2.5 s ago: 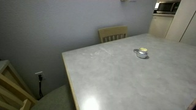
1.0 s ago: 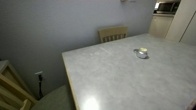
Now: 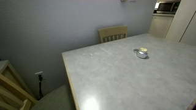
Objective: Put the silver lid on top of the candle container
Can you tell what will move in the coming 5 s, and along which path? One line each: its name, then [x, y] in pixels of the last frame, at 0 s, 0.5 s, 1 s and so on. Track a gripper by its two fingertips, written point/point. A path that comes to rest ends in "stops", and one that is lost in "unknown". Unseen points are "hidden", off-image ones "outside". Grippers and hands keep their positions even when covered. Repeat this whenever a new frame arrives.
gripper: outside outside outside outside outside outside [179, 2]/[177, 2] [176, 1]/[172, 2] [162, 5]/[154, 4] [157, 4]/[147, 3] [151, 15]/[141, 12]

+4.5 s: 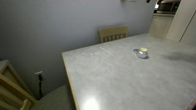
gripper: [157, 4]/[148, 3] [151, 14]/[141, 11] [149, 19]/[140, 16] [151, 25]/[140, 23] [152, 32]/[141, 32] [147, 40]/[137, 41] [145, 43]/[136, 44] [141, 49]/[132, 50] [139, 50]/[130, 51] [139, 51]/[129, 51] [144, 50]/[134, 53]

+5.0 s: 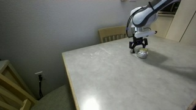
gripper: [144, 50]/[134, 53] [146, 50]/[138, 53] [139, 50]/[131, 51] [138, 50]/[129, 50] [141, 50]/[131, 51] [144, 49]/[134, 50] [143, 50]/[135, 51] [142, 52]/[133, 54] [141, 52]/[133, 53] stops

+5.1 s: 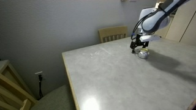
silver lid: [138, 51] [138, 51] [137, 51] [136, 51] [135, 51] [135, 50] [135, 46] [137, 44] [141, 44] [145, 47] [145, 47]
gripper: [142, 51]/[133, 52] [141, 51]/[132, 52] [141, 51]/[132, 52] [139, 52]/[132, 52] [138, 51]/[132, 52] [138, 50]/[131, 52] [139, 45]/[132, 47] [140, 43]/[133, 45] [145, 42]/[137, 44] [149, 45]/[141, 48] [149, 47]/[142, 49]

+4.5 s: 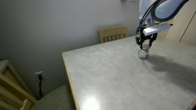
gripper: [149, 46]/[141, 48] [149, 47]/[142, 49] [148, 47]/[141, 49] [147, 48]/[140, 49] [146, 48]/[140, 50] [145, 47]/[138, 49] [145, 45]/[138, 47] [146, 45]/[139, 47] stops

